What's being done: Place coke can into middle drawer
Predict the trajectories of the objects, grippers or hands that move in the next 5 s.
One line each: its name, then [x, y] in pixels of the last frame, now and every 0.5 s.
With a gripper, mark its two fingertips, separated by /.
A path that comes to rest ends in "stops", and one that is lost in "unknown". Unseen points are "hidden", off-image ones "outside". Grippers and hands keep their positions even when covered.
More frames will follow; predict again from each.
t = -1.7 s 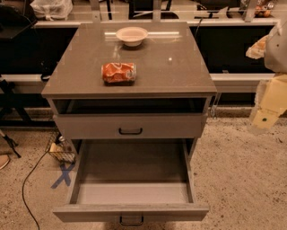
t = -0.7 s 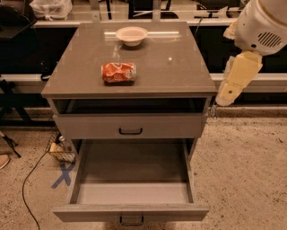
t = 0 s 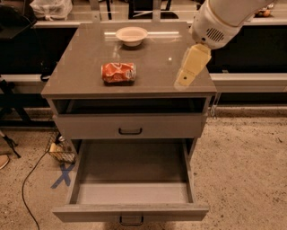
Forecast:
red coke can: [119, 73] [119, 73] [119, 73] [119, 73] [119, 73] [119, 73] [118, 73] [118, 73] [118, 72] [121, 73] [137, 76]
robot gripper: [180, 88]/[178, 79] [166, 89]/[165, 79] [151, 86]/[150, 77] [136, 82]/[136, 73] [120, 80]/[121, 71] [109, 86]/[111, 75] [111, 85]/[112, 75] [114, 83]/[115, 74] [114, 84]/[115, 77] [117, 85]/[119, 78] [133, 88]/[135, 81]

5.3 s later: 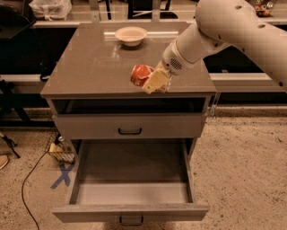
red coke can: [151, 79] [150, 80] [161, 93] [171, 112] [168, 126] [164, 141] [165, 156] [157, 167] [146, 171] [136, 176] [128, 183]
robot gripper: [146, 92]/[147, 84] [146, 93]/[147, 85] [156, 106]/[157, 98] [165, 123]/[166, 116] [161, 137]/[162, 129] [158, 150]/[159, 143] [158, 164]/[159, 157] [150, 175]/[152, 167] [140, 179]/[142, 171] [132, 182]/[133, 175] [126, 186]/[129, 177]

